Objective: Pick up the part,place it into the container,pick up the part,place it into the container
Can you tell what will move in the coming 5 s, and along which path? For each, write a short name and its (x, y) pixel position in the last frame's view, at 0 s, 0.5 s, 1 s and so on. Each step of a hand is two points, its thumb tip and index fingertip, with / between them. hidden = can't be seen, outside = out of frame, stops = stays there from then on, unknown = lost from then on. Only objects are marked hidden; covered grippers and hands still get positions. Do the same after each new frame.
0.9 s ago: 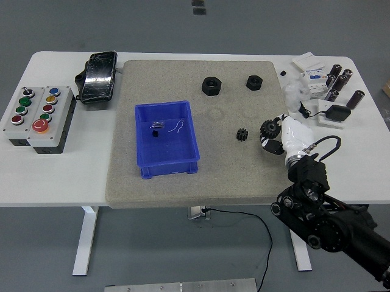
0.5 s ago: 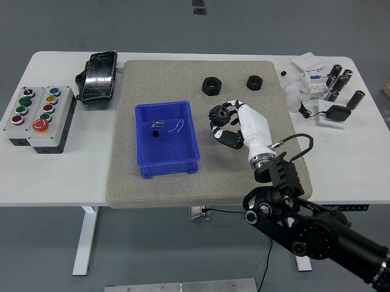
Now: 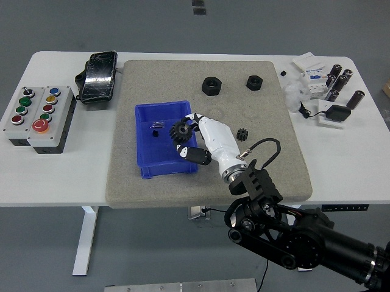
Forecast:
large black gear: (181, 132) (180, 156) stops
small black gear: (242, 134) (242, 134) (242, 134) (242, 134) (242, 135) (241, 135) (238, 132) (218, 125) (178, 148) (154, 162) (154, 162)
white and black robot hand: (175, 142)/(183, 119) (180, 145)/(184, 123) (214, 136)/(224, 115) (232, 135)/(241, 118) (237, 139)/(241, 127) (237, 140)/(241, 128) (233, 137)/(237, 126) (216, 126)/(220, 113) (187, 135)/(190, 114) (182, 129)/(189, 104) (236, 107)/(250, 88)

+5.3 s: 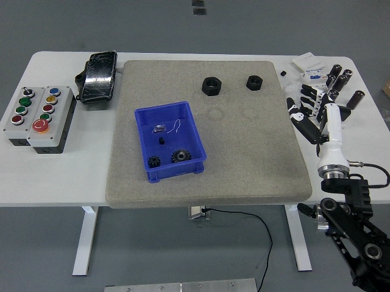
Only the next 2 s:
white and black robot hand: (289, 99)/(302, 87) (335, 99)/(340, 80) (334, 102)/(342, 82) (349, 91)/(356, 79) (364, 83)/(373, 82)

